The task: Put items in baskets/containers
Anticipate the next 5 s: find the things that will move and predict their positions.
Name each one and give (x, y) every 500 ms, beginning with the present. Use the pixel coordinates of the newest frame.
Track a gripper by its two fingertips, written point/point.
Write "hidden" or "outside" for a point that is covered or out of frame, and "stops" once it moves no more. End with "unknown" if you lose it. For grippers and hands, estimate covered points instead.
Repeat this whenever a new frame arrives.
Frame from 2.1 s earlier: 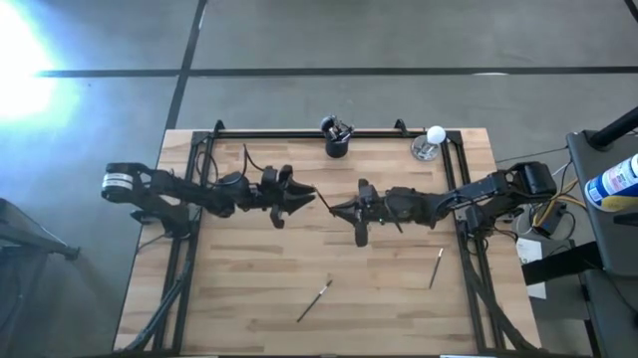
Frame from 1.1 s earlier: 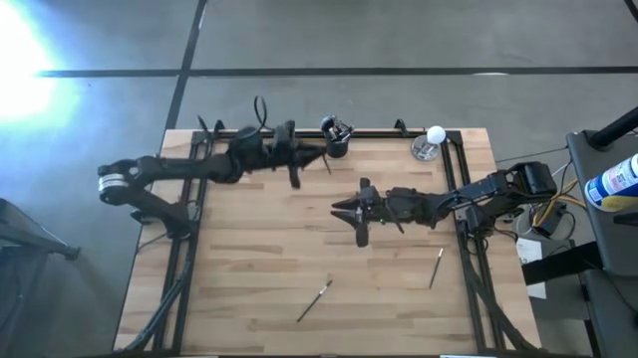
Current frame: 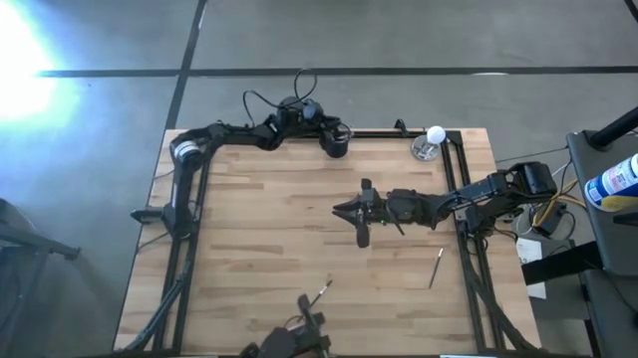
robot's left gripper: (339, 119)/(340, 121) (332, 112)/(335, 117) (322, 152)/(322, 152) (306, 190)/(306, 190) (305, 194)/(305, 194) (305, 198)/(305, 198) stops
robot's right gripper: (333, 211)/(333, 209) (333, 211)/(333, 209) (351, 209)/(351, 208) (380, 237)/(380, 237) (414, 258)/(415, 258) (442, 256)/(443, 256) (448, 255)/(449, 255) (438, 253)/(438, 253) (431, 249)/(435, 249) (423, 245)/(428, 245) (417, 243)/(419, 243)

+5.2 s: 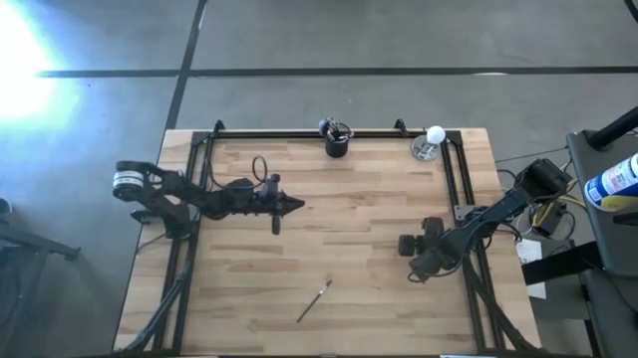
silver-tipped makeup brush: hidden (388, 225) (361, 215) (338, 208) (336, 206) (335, 201) (330, 154) (333, 138) stops
robot's left gripper: (306, 204)/(306, 204) (310, 201)/(310, 201) (320, 203)/(319, 207) (334, 196)/(333, 203) (336, 197)/(335, 204) (335, 191)/(335, 191) (327, 133)/(327, 133) (342, 118)/(342, 118) (340, 125)/(340, 125) (336, 125)/(338, 129) (324, 146)/(324, 149)
robot's right gripper: (418, 243)/(418, 243) (392, 221)/(393, 221) (359, 203)/(359, 202) (336, 198)/(336, 198) (334, 197)/(334, 196) (336, 196)/(336, 193) (343, 192)/(344, 188) (341, 193)/(341, 192) (341, 193)/(341, 193) (341, 193)/(341, 193) (342, 204)/(342, 204)

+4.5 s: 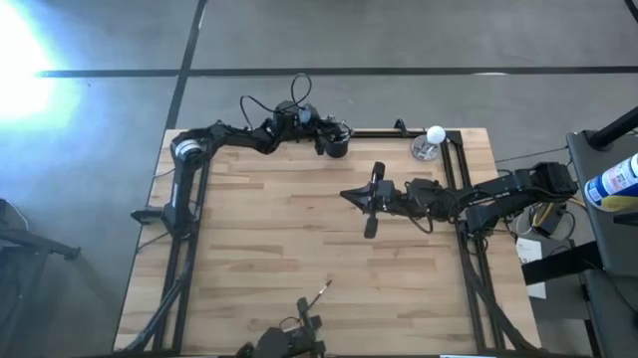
silver-banded black makeup brush: (314, 301) (314, 301) (314, 301) (314, 301) (314, 293) (312, 273) (309, 262) (307, 260) (308, 252) (315, 222) (323, 180)
robot's left gripper: (336, 125)/(338, 129) (324, 146)/(324, 149) (304, 209)/(304, 209) (301, 229)/(301, 230) (301, 229)/(301, 231) (300, 248)/(300, 249) (309, 260)/(309, 266) (304, 260)/(305, 266) (307, 257)/(307, 257) (317, 224)/(317, 225) (325, 184)/(325, 184)
robot's right gripper: (341, 193)/(341, 193) (342, 204)/(342, 204) (336, 235)/(336, 235) (334, 282)/(330, 276) (328, 285)/(325, 281) (332, 267)/(332, 267) (327, 250)/(327, 250) (324, 249)/(324, 249) (327, 247)/(327, 247) (345, 228)/(345, 222) (341, 193)/(343, 184)

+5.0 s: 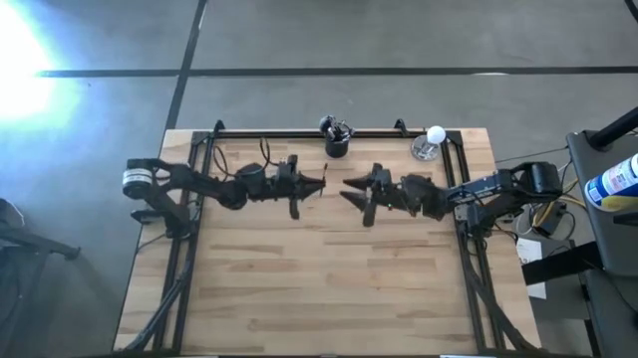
silver-banded black makeup brush: (323, 180) (330, 179) (334, 178) (341, 150) (340, 132) stops
robot's left gripper: (325, 184)/(325, 184) (333, 180)/(333, 181) (336, 180)/(336, 181) (329, 176)/(329, 179) (318, 178)/(319, 182) (317, 178)/(318, 183) (317, 182)/(318, 184) (303, 178)/(303, 178) (274, 186)/(274, 186) (263, 186)/(263, 186) (255, 187)/(255, 187)
robot's right gripper: (341, 193)/(343, 184) (332, 171)/(336, 162) (331, 170)/(332, 166) (340, 143)/(340, 142) (339, 112)/(339, 112) (329, 116)/(329, 116) (330, 119)/(334, 115) (336, 123)/(337, 122) (351, 166)/(351, 166) (388, 181)/(388, 181) (401, 180)/(401, 180)

